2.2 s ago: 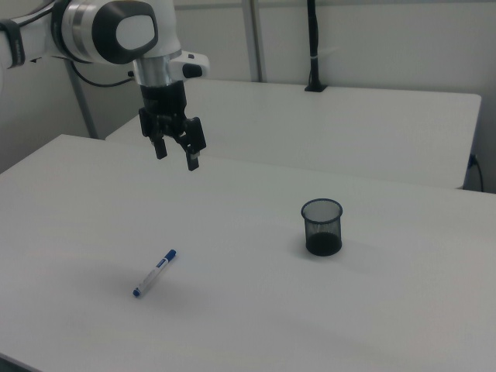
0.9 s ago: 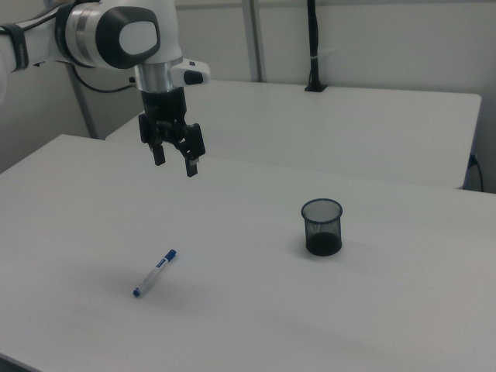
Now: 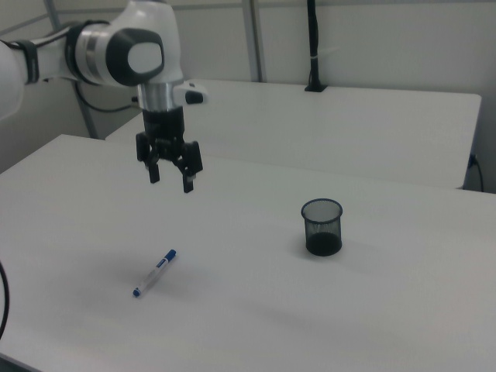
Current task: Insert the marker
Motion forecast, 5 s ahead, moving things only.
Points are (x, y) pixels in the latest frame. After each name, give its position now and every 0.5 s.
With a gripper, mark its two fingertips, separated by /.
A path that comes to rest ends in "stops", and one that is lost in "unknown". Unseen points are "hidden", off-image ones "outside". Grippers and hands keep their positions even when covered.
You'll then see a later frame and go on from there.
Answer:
blue and white marker: (155, 274) (155, 274) (155, 274) (155, 274) (155, 274) (155, 274) (154, 274) (153, 271) (159, 253) (165, 235) (212, 213)
gripper: (189, 191)/(158, 183) (181, 223)/(151, 216) (190, 237)/(162, 230) (182, 253)/(157, 245) (180, 253)/(162, 246) (181, 258)/(166, 251) (179, 261)/(166, 255) (175, 259)/(170, 257) (175, 258)/(170, 256) (186, 225)/(181, 223) (238, 174)/(233, 172)

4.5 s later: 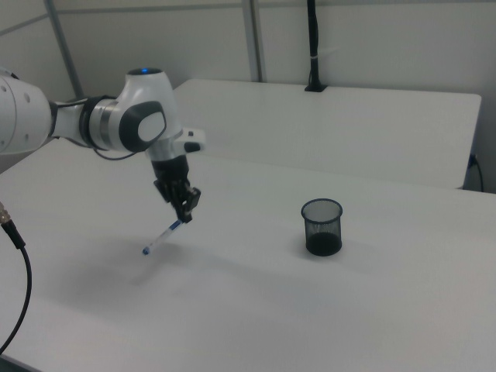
blue and white marker: (166, 234) (216, 211) (267, 189) (312, 171) (323, 182) (333, 192) (330, 207) (326, 220) stops
gripper: (188, 222)/(183, 220) (244, 171)/(239, 168) (294, 146)/(289, 144) (330, 147)/(325, 144) (349, 161)/(344, 158) (350, 168)/(344, 166) (350, 187)/(337, 181) (346, 181)/(329, 172) (285, 182)/(270, 173) (233, 186)/(210, 174) (205, 185)/(178, 176)

